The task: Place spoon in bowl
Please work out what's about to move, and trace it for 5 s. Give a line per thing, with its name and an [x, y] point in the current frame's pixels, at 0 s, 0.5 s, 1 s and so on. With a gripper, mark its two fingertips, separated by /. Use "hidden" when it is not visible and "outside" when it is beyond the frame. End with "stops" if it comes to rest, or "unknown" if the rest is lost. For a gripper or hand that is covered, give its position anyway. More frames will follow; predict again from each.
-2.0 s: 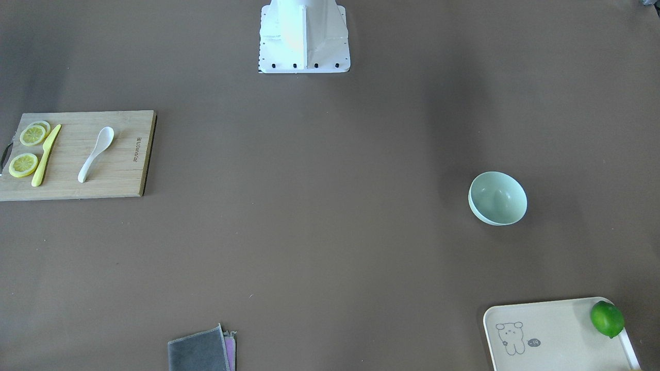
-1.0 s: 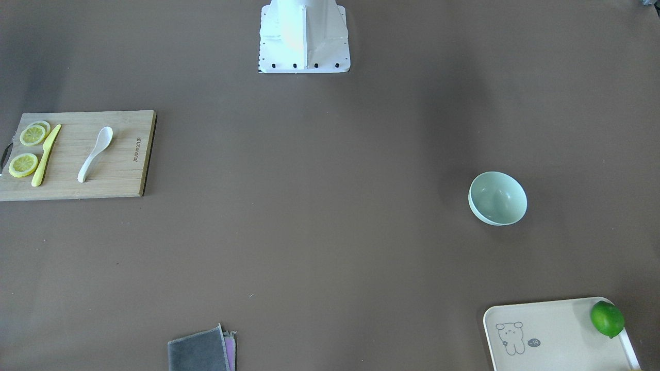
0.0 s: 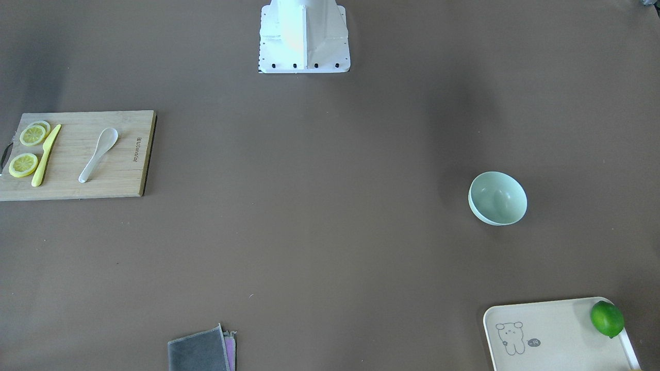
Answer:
pale green bowl: [498, 198] [498, 198] [498, 198] [498, 198] [497, 198] [494, 197] [482, 202] [409, 192] [340, 181] [308, 173] [300, 171]
robot's left gripper: outside outside outside/[637, 134] [604, 186]/[570, 173] [555, 211]/[525, 200] [523, 215]/[502, 208] [504, 214]/[503, 213] [444, 211]/[443, 210] [359, 188]/[358, 187] [330, 176]/[326, 175] [368, 179]/[335, 171]
robot's right gripper: outside outside [39, 163]/outside [59, 164]/[17, 168] [59, 155]/[19, 161] [59, 154]/[18, 160] [59, 154]/[19, 160] [59, 154]/[19, 160] [60, 154]/[20, 160] [64, 154]/[24, 160] [68, 154]/[28, 161]

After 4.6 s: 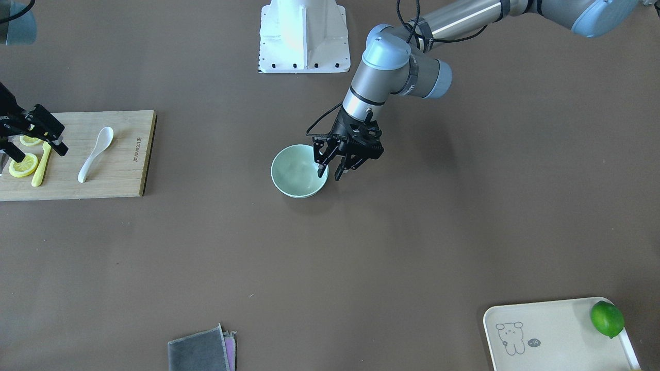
white spoon: [97, 151] [97, 151] [97, 151] [97, 151] [97, 151] [106, 153] [131, 158] [156, 163] [218, 165] [263, 169] [278, 175]
robot's left gripper: [333, 177]/[322, 175] [396, 183]/[361, 174] [529, 185]/[493, 171] [559, 181]/[522, 167] stops
robot's right gripper: [65, 154]/[24, 160] [70, 155]/[30, 160] [78, 153]/[42, 151] [94, 152]/[63, 148] [102, 163]/[76, 159] [102, 166]/[83, 162] [101, 164]/[95, 163] [155, 178]/[149, 177] [221, 175]/[215, 172] [278, 189]/[274, 185] [291, 187]/[285, 184]

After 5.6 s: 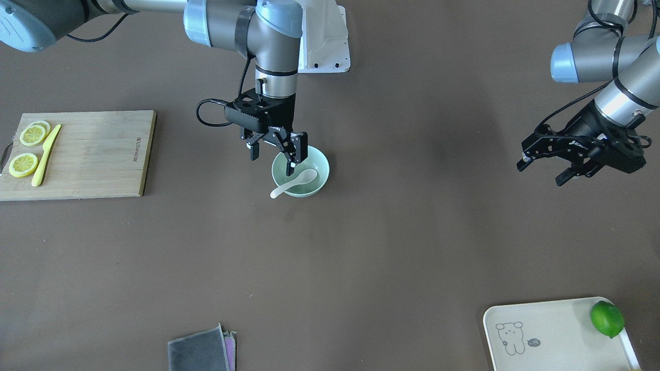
robot's left gripper: [555, 183]/[519, 169] [584, 184]/[546, 169] outside/[652, 151] outside outside outside outside outside outside outside outside
robot's right gripper: [290, 174]/[257, 160] [225, 159]/[185, 152] [134, 152]/[86, 151] [15, 133]/outside outside outside outside outside outside outside outside

